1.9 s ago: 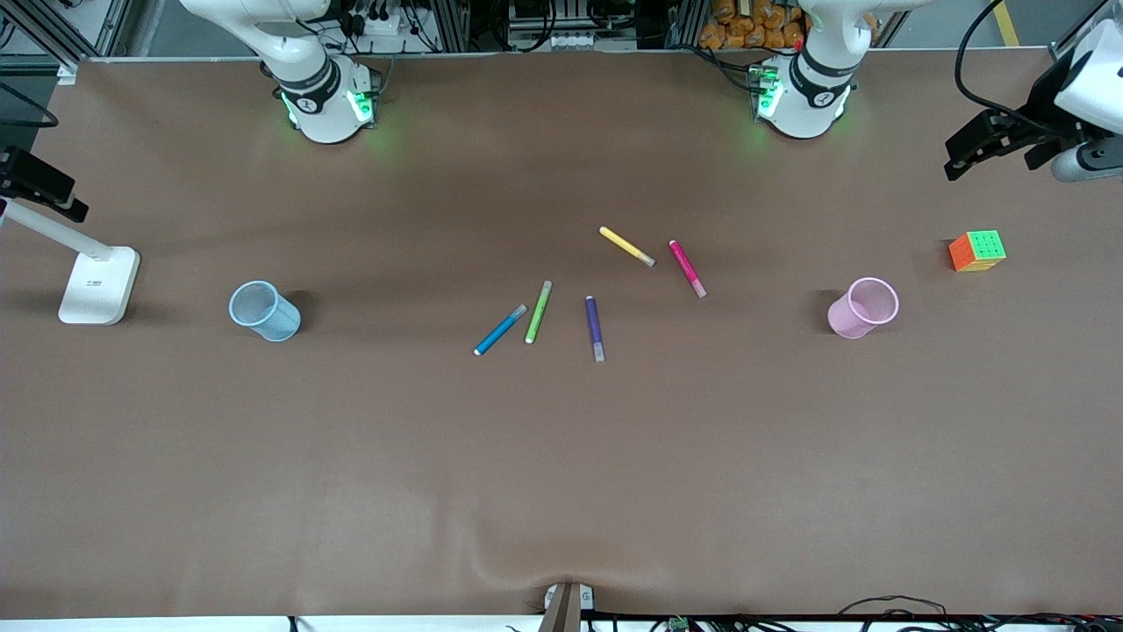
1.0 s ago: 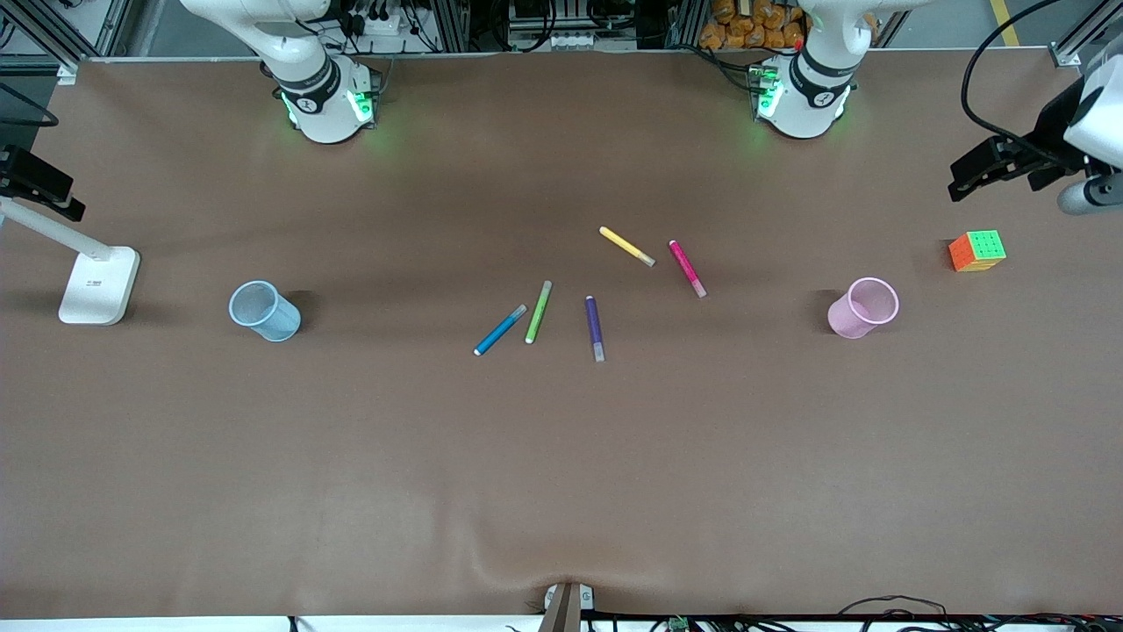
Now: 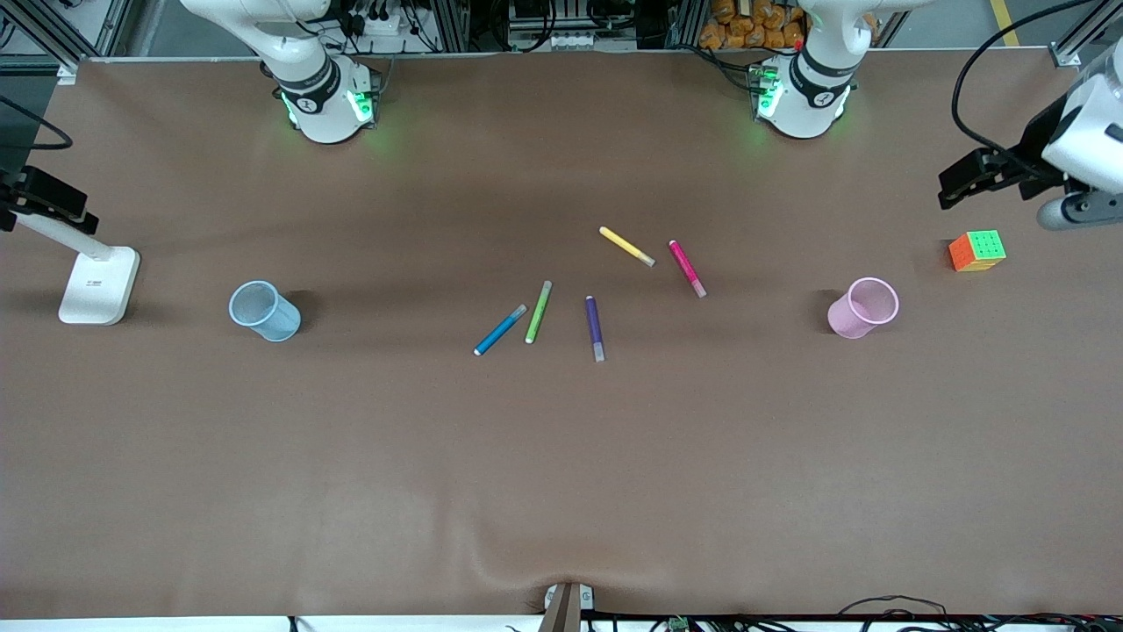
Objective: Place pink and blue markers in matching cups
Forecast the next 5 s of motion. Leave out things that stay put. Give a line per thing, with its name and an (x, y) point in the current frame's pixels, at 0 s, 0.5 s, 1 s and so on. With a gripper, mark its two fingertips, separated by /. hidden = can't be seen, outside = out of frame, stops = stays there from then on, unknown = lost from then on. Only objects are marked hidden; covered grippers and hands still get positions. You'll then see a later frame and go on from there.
robot's left gripper: (948, 208)/(1023, 197) (944, 233)/(1019, 224) (919, 256)/(989, 247) (830, 270)/(892, 259) (776, 276)/(830, 262) (727, 281)/(775, 265) (701, 288)/(745, 271) (694, 298)/(733, 277) (688, 296)/(725, 274) (681, 295)/(717, 273) (674, 298)/(708, 274)
robot's right gripper: (17, 225)/(93, 228) (37, 240)/(110, 242) (75, 251)/(142, 252) (92, 256)/(157, 257) (133, 264)/(192, 261) (154, 296)/(209, 294) (178, 326)/(229, 327) (237, 314)/(284, 329) (332, 318)/(372, 342) (406, 313)/(441, 342) (466, 311)/(494, 344)

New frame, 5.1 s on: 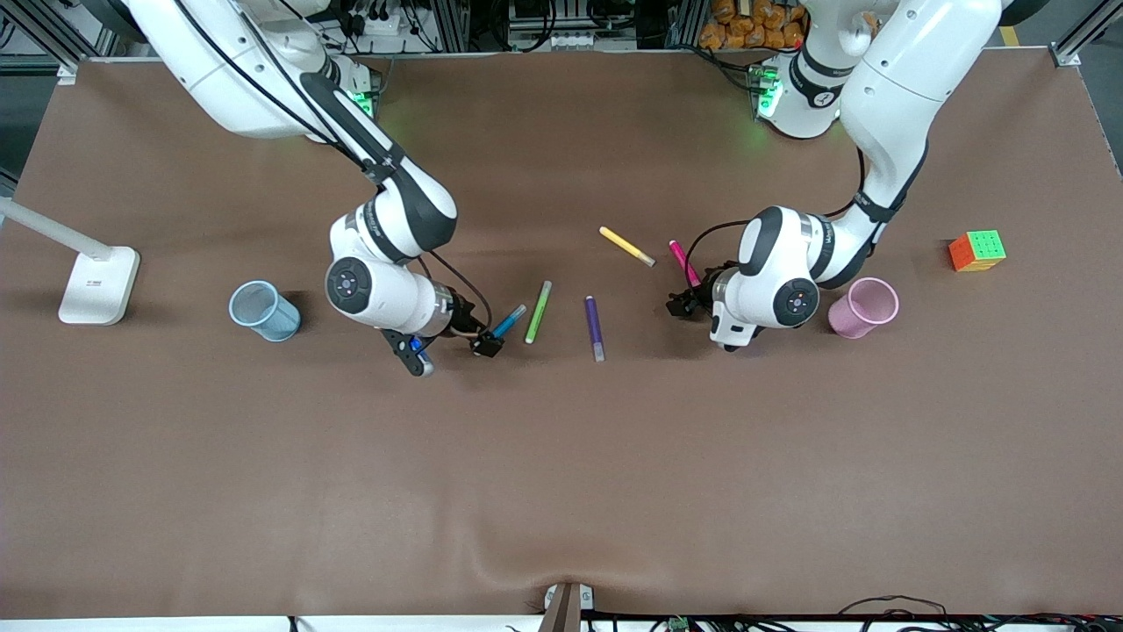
blue marker: (500, 330) (500, 330) (500, 330) (500, 330) (499, 330) (480, 327) (396, 320) (292, 312) (261, 296) (253, 281) (263, 284)
pink marker: (688, 269) (688, 269) (688, 269) (682, 277) (678, 284) (698, 276) (721, 268) (745, 267) (779, 278) (820, 290) (845, 296)
robot's left gripper: (674, 298)/(707, 274) (673, 298)/(707, 274) (675, 295)/(703, 274) (685, 285)/(692, 279) (690, 288)/(690, 288) (711, 281)/(711, 281) (738, 270)/(738, 270) (764, 272)/(764, 272) (800, 284)/(800, 284) (847, 295)/(847, 295) (873, 301)/(873, 301)
robot's right gripper: (473, 310)/(501, 342) (489, 310)/(509, 333) (498, 313)/(516, 334) (505, 317)/(515, 328) (508, 318)/(514, 324) (496, 315)/(502, 321) (408, 306)/(415, 313) (298, 300)/(305, 306) (267, 282)/(275, 288) (257, 267)/(263, 272) (266, 267)/(272, 272)

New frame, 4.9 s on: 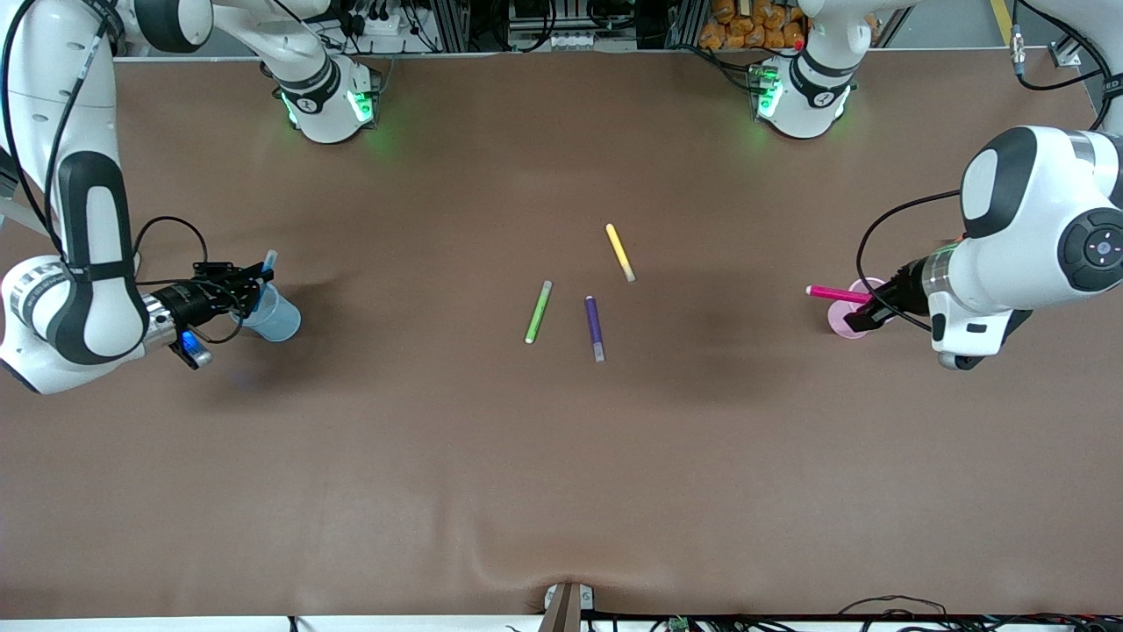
blue marker: (263, 281) (263, 302) stops
pink marker: (844, 295) (851, 299) (868, 305) (883, 310) (892, 303) (901, 296) (898, 293) (885, 305) (876, 308) stops
robot's left gripper: (871, 301)/(871, 301) (879, 304)/(879, 304) (892, 309)/(892, 309) (921, 315)/(921, 315) (935, 307)/(935, 307) (939, 299)/(939, 299) (929, 298)/(929, 298) (918, 302)/(920, 301) (904, 313)/(935, 289) (917, 319)/(961, 288) (923, 322)/(974, 293)
robot's right gripper: (265, 266)/(272, 271) (253, 267)/(277, 287) (224, 293)/(260, 317) (201, 318)/(240, 339) (163, 314)/(205, 332) (95, 275)/(142, 288) (62, 185)/(131, 193) (51, 178)/(116, 188) (31, 182)/(107, 188) stops

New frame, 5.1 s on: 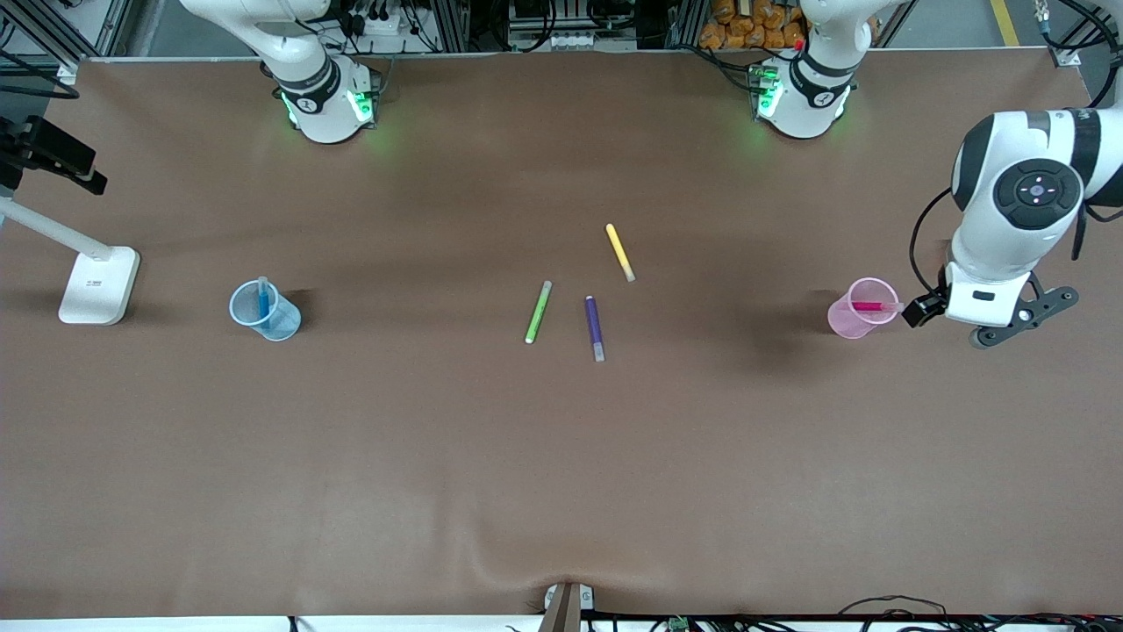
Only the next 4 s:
robot's left gripper: (924, 322)/(975, 293) (909, 314)/(965, 287) (896, 303)/(962, 282) (908, 281)/(983, 266) (904, 252)/(985, 242) (961, 195)/(1037, 186) (937, 165)/(1010, 156) stops

